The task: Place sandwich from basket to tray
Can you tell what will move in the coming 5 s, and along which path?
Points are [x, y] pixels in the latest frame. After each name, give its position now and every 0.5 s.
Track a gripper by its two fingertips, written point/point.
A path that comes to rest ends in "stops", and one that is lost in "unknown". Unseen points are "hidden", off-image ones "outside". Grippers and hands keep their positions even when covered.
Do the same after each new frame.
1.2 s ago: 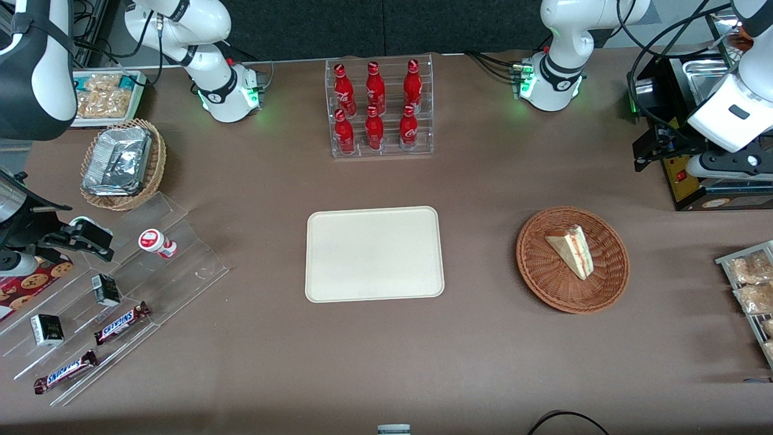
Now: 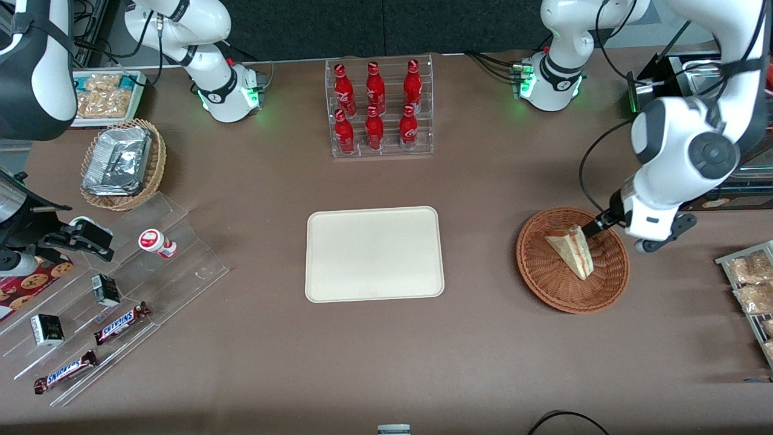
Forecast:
triangular sandwich: [572, 250] [572, 250] [572, 251] [577, 251] [523, 251] [445, 251] [378, 251] stops
gripper: [588, 232]/[617, 213] [571, 254]/[595, 234] [561, 259]/[579, 243] [571, 253]/[578, 247] [523, 246]/[531, 243] [413, 233]/[419, 232] [377, 246]/[383, 245] [373, 249]/[379, 248] [367, 255]/[389, 252] [422, 255]/[461, 251] [524, 239]/[564, 238]

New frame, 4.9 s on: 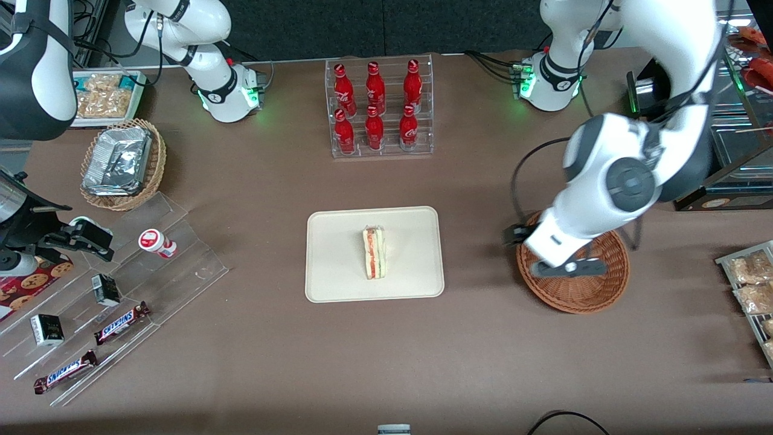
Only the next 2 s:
gripper: [511, 243]/[550, 242] [601, 201]/[645, 202] [634, 161]/[686, 162] stops

